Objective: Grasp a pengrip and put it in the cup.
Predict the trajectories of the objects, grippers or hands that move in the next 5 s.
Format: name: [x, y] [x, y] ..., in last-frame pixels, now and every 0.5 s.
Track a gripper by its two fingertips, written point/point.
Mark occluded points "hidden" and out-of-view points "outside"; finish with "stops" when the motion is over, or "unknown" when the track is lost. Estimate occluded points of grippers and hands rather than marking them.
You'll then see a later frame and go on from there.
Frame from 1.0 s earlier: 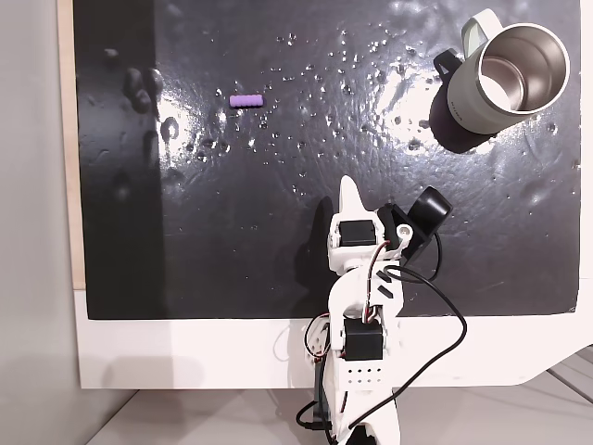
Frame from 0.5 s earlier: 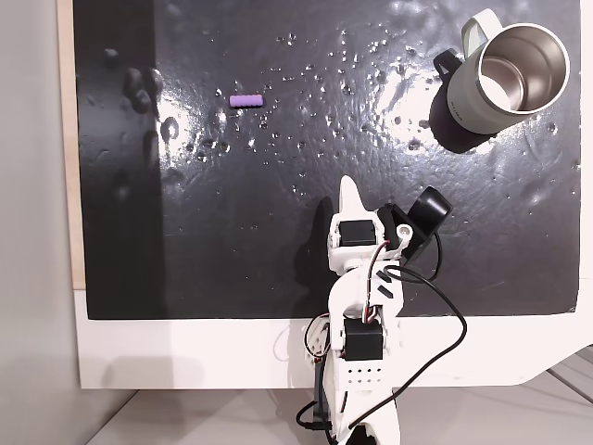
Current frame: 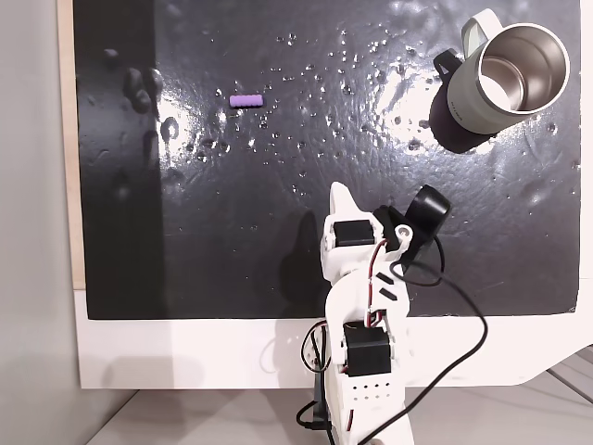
purple pen grip: [246, 101] [246, 101] [246, 101] [246, 101] hidden hidden hidden hidden [287, 58] [379, 61] [506, 83]
gripper: [341, 185]/[341, 185] [304, 157]/[306, 146] [283, 125]/[298, 83] [273, 93]/[283, 57] [261, 110]/[264, 77] [252, 109]/[254, 80] [252, 108]/[252, 106] [234, 77]/[234, 75] [247, 61]/[247, 59] [390, 64]/[390, 62] [512, 85]/[513, 84]

